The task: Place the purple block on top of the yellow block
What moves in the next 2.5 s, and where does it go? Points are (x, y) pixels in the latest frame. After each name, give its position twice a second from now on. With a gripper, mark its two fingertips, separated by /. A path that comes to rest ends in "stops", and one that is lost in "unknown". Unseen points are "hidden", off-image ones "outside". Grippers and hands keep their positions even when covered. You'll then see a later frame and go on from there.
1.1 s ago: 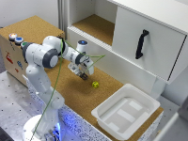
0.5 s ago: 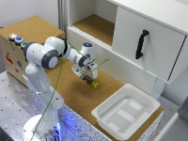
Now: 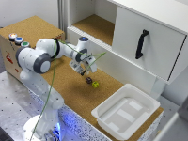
gripper: (88, 70)/(88, 70) (91, 74)/(86, 69) (92, 79)/(86, 74) (93, 80)/(87, 74) (93, 79)/(89, 75) (92, 78)/(90, 76)

